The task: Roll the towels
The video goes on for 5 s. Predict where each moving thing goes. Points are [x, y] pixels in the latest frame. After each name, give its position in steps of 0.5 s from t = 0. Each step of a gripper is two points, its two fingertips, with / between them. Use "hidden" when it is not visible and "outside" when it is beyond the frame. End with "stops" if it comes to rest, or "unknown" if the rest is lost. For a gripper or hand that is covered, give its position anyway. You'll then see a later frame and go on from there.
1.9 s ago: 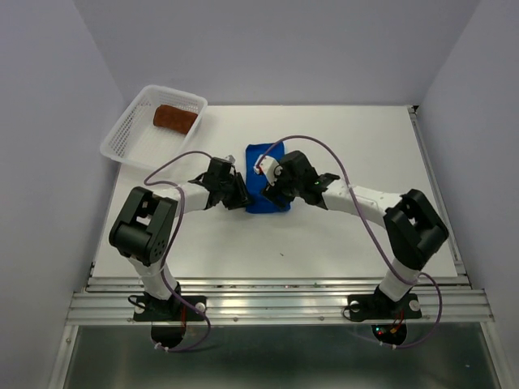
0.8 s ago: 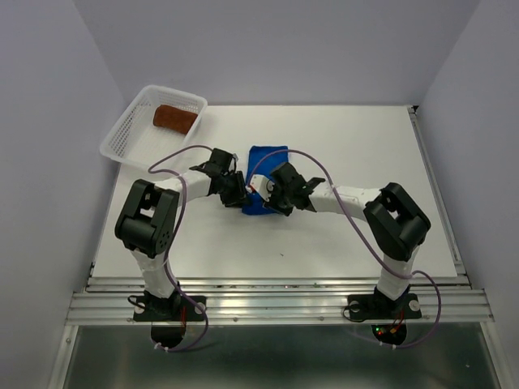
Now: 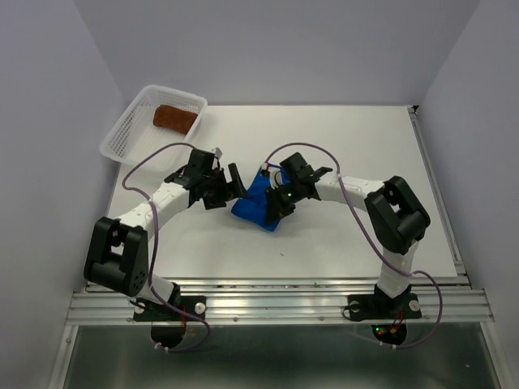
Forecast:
blue towel: [263, 199] [273, 192] [276, 191] [276, 191] [271, 191] [265, 198] [262, 199] [259, 198] [260, 210] [261, 207] [265, 205]
robot's left gripper: [226, 204]/[248, 195] [227, 208]/[247, 200] [238, 208]/[257, 201] [255, 199]/[262, 197] [252, 197]/[253, 197] [241, 213]/[242, 213] [239, 214]/[240, 214] [234, 213]/[239, 212] [212, 195]/[235, 187] [210, 199]/[234, 188] [233, 213]/[254, 204]
robot's right gripper: [264, 224]/[266, 223] [270, 216]/[271, 217] [271, 216]/[272, 217] [272, 215]/[273, 217] [272, 209]/[281, 208] [251, 235]/[258, 216] [254, 238]/[259, 221] [257, 221]/[257, 221] [253, 233]/[253, 233] [260, 222]/[260, 222] [263, 215]/[263, 215]

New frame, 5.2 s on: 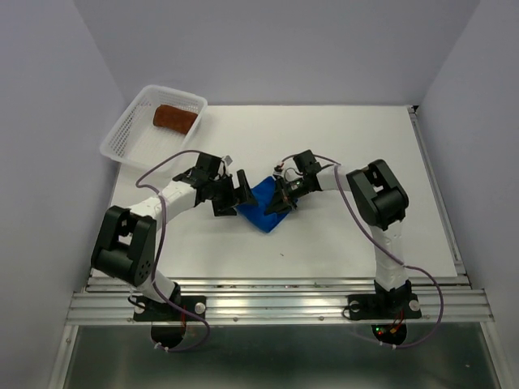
blue towel: [266, 204] [269, 203] [272, 203] [267, 207] [266, 208] [267, 209] [266, 211] [276, 204] [283, 198] stops
robot's left gripper: [237, 212]/[257, 204] [242, 212]/[262, 204] [253, 206]/[256, 205] [249, 213]/[253, 212] [249, 215]/[252, 214] [240, 217]/[258, 209] [230, 202]/[252, 190] [238, 200]/[259, 188] [255, 204]/[276, 195] [265, 206]/[284, 197] [271, 203]/[287, 196]
robot's right gripper: [265, 215]/[265, 215] [269, 212]/[270, 214] [269, 197]/[277, 194] [255, 226]/[263, 211] [258, 231]/[263, 219] [259, 227]/[262, 223] [263, 221]/[266, 219] [279, 208]/[282, 209] [292, 206]/[294, 208] [293, 205]/[295, 207] [293, 201]/[298, 206]

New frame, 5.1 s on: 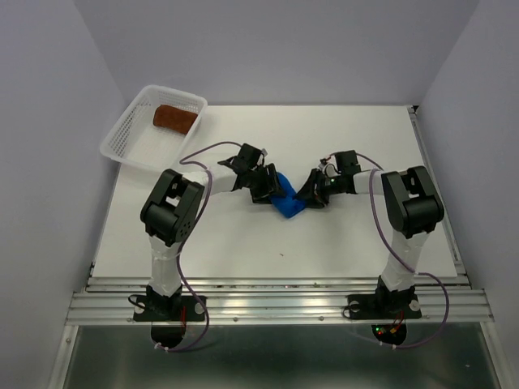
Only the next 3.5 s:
blue towel: [287, 195] [289, 189] [238, 129] [179, 99] [172, 115] [174, 132] [174, 137] [174, 137]
robot's left gripper: [273, 202]/[285, 197] [281, 195]/[288, 192] [236, 135]/[242, 133] [167, 93]/[173, 91] [169, 123]/[173, 120] [172, 139]/[176, 135] [172, 146]/[177, 141] [162, 153]/[176, 137]
robot's right gripper: [294, 199]/[300, 205] [310, 180]/[324, 186] [323, 170]/[346, 176] [323, 174]/[345, 180] [320, 176]/[343, 182] [319, 179]/[341, 185] [318, 178]/[340, 184] [317, 175]/[339, 181]

